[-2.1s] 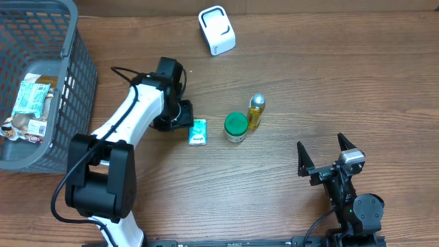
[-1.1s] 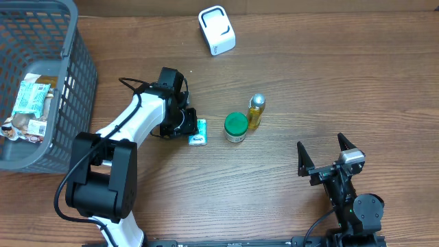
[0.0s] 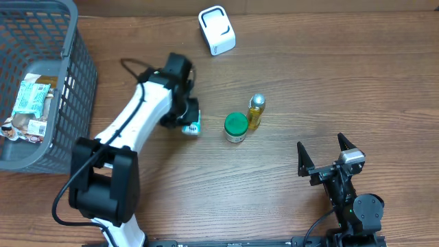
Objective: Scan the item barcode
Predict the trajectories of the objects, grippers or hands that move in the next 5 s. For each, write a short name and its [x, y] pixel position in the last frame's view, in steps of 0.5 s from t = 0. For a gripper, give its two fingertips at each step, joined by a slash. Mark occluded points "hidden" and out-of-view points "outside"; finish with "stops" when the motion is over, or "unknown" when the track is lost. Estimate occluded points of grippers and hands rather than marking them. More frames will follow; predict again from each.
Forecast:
small teal tissue pack: [191, 123] hidden [198, 129] hidden hidden [202, 136] [203, 135] [205, 132] [210, 132] stops
robot's left gripper: [187, 122]/[187, 122] [193, 128]/[193, 128] [190, 133]/[193, 134] [194, 133]/[199, 136] [197, 128]/[211, 132] [189, 128]/[211, 133] [197, 139]/[201, 140] [202, 131]/[205, 132] [206, 134]/[211, 134] [201, 134]/[217, 134] [197, 119]/[214, 118]

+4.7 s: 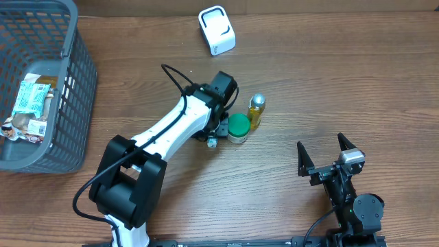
robot's left gripper: [202, 132]/[219, 132] [195, 108]/[209, 107] [173, 98]/[173, 98] [161, 97]/[161, 97] [156, 97]/[156, 97] [154, 95]/[154, 95] [110, 27]/[110, 27] [0, 21]/[3, 20] outside/[8, 76] [5, 110]/[22, 98] [14, 111]/[34, 100]

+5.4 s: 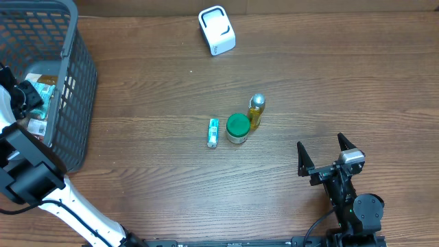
light teal wipes packet: [36, 99] [34, 91] [17, 48] [66, 45] [152, 66] [183, 99] [185, 115] [184, 120] [186, 119] stops
robot's left gripper: [28, 111]/[39, 104] [28, 99]/[30, 98] [7, 51]/[8, 50] [63, 58]/[64, 57] [147, 75]/[148, 74] [175, 108]/[176, 108] [168, 120]/[186, 115] [183, 118]/[183, 118] [193, 132]/[193, 132] [165, 115]/[165, 115] [169, 123]/[169, 123]

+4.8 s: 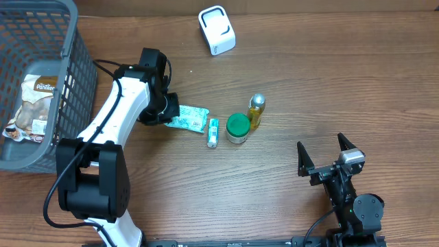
robot's left gripper: [169, 120]/[169, 120] [170, 123]/[170, 123] [171, 107]/[171, 107] [169, 115]/[169, 115] [173, 113]/[173, 113] [175, 105]/[175, 105] [183, 110]/[189, 110] [182, 120]/[191, 119] [178, 114]/[189, 113] [176, 109]/[187, 108] [167, 89]/[179, 88]

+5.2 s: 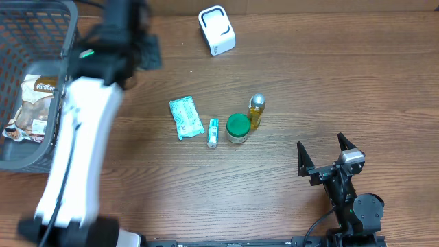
brown and cream snack pouch: [34, 110] [34, 110] [34, 110] [34, 110] [34, 110] [34, 110] [35, 109] [36, 107] [44, 104] [48, 102] [49, 104]
robot's left gripper: [126, 52]/[149, 48] outside/[26, 32] outside/[11, 70] [1, 122]/[38, 105] [10, 133]/[42, 115] [17, 138]/[48, 118] [26, 138]/[50, 119] [40, 129]/[52, 119] [36, 130]/[59, 108] [25, 126]/[50, 102] [33, 129]/[56, 106]

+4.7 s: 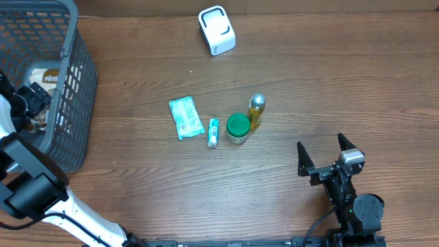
brown and cream snack pouch: [48, 102] [49, 105] [46, 99] [72, 88] [106, 77] [141, 98] [155, 115] [155, 113] [155, 110] stops
robot's left gripper: [25, 125]/[50, 102] [39, 125]/[54, 111] [38, 117]/[43, 111] outside [55, 85]/[61, 77] [129, 99]/[135, 93] [141, 110]/[146, 106] [159, 132]/[161, 131] [159, 120]/[163, 119] [156, 113]/[161, 113] [118, 71]/[129, 69]

